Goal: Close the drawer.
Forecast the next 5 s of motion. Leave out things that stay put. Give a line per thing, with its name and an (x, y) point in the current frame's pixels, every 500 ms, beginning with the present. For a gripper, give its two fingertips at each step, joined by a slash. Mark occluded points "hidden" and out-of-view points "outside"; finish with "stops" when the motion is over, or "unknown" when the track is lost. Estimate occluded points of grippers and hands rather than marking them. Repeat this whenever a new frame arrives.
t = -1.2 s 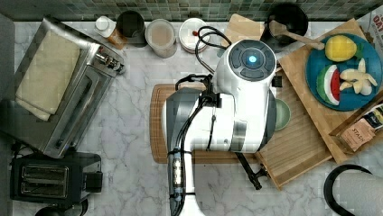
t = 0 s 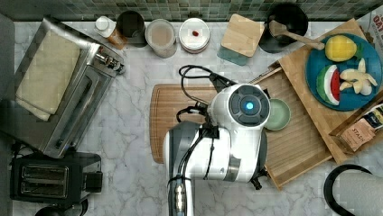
wooden drawer with black handle: (279, 126) (279, 126) (279, 126) (279, 126) (279, 126) (279, 126) (279, 126) (280, 126) (281, 126) (285, 123) (295, 117)
small green bowl: (274, 114) (274, 114) (274, 114) (274, 114) (274, 114) (274, 114) (274, 114) (274, 114) (275, 113) (279, 111) (290, 105)
gripper: (217, 115)/(212, 113) (204, 121)/(199, 120) (200, 132)/(195, 133) (206, 138)/(202, 140) (208, 154)/(204, 156) (215, 154)/(211, 156) (221, 153)/(217, 155) (231, 165)/(227, 168) (240, 166)/(236, 168) (243, 154)/(239, 157) (251, 145)/(248, 148)

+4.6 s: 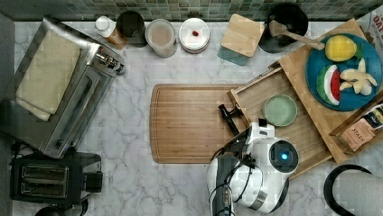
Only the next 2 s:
wooden drawer with black handle: (285, 122) (297, 115) (317, 104) (325, 99) (330, 95)
small green bowl: (280, 110) (292, 103) hidden hidden hidden
gripper: (243, 152)/(240, 154) (253, 143)/(250, 145) (272, 127)/(268, 130) (287, 118)/(282, 120) (286, 117)/(282, 120)

